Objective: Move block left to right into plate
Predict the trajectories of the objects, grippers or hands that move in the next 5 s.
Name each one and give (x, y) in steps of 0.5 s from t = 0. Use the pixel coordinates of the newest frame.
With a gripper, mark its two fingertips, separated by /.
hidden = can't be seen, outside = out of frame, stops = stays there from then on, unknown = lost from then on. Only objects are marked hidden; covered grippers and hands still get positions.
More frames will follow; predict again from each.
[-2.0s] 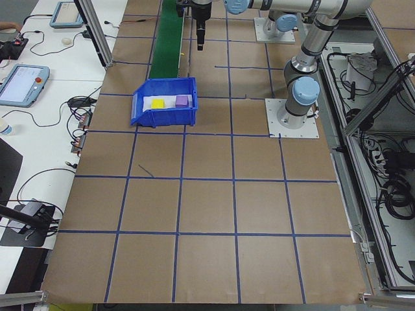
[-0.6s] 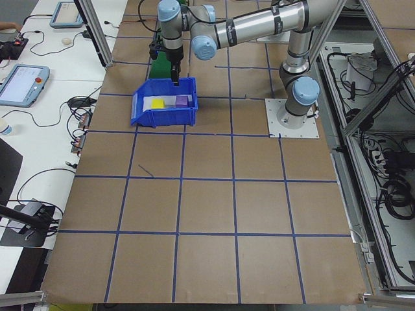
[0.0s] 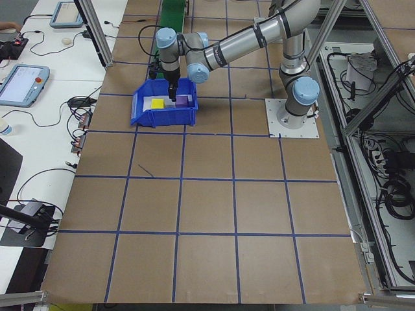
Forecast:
purple block: (182, 102) (179, 99) (176, 97) (173, 91) (165, 70) (162, 64) (162, 66) (163, 66) (164, 62) (164, 58) (165, 54)
robot's left gripper: (174, 100)/(176, 87) (178, 104)/(179, 96) (179, 103)/(179, 100) (170, 91)/(170, 87) (161, 67)/(162, 63) (158, 62)/(159, 56) (160, 69)/(163, 56) (159, 64)/(163, 52) (154, 70)/(156, 58) (151, 97)/(154, 84) (157, 108)/(158, 98)
robot's right gripper: outside outside outside outside outside outside (203, 3)/outside (187, 16)/(187, 8) (175, 25)/(175, 19) (169, 32)/(171, 27) (169, 33)/(171, 28)

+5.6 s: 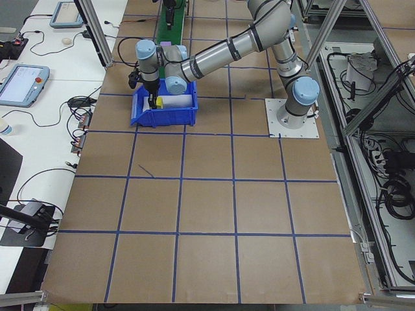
yellow block: (156, 104) (160, 85) (164, 66) (164, 64) (162, 69) (162, 65) (163, 61) (164, 57) (164, 53) (165, 49) (165, 46)
robot's left gripper: (155, 106)/(156, 102) (159, 85)/(159, 80) (164, 62)/(165, 58) (162, 65)/(163, 58) (161, 71)/(163, 59) (162, 62)/(164, 50) (176, 60)/(177, 47) (197, 48)/(197, 35) (200, 48)/(200, 35) stops
robot's right gripper: (169, 32)/(172, 28) (169, 32)/(171, 28) (169, 33)/(172, 29) (169, 34)/(172, 29) (169, 35)/(172, 30) (171, 37)/(171, 36) (170, 9)/(169, 7) outside outside outside outside

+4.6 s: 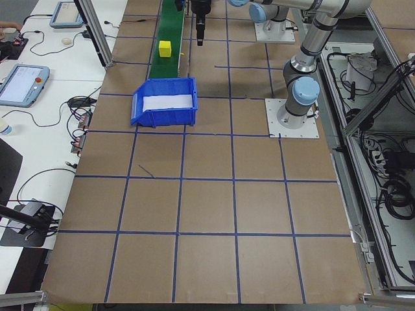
yellow block: (165, 49) (165, 45) (166, 42) (167, 38) (167, 35) (168, 31) (168, 27) (168, 19) hidden hidden hidden
robot's right gripper: outside outside outside (178, 9)/(181, 4) (172, 25)/(177, 21) (170, 27)/(174, 24) (168, 29)/(171, 25) (170, 25)/(170, 24) outside outside outside

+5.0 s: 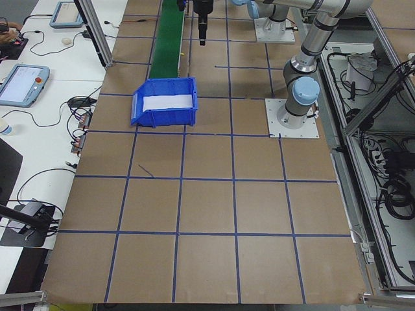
robot's right gripper: outside outside outside outside outside (199, 2)/outside (199, 2)/outside outside stops

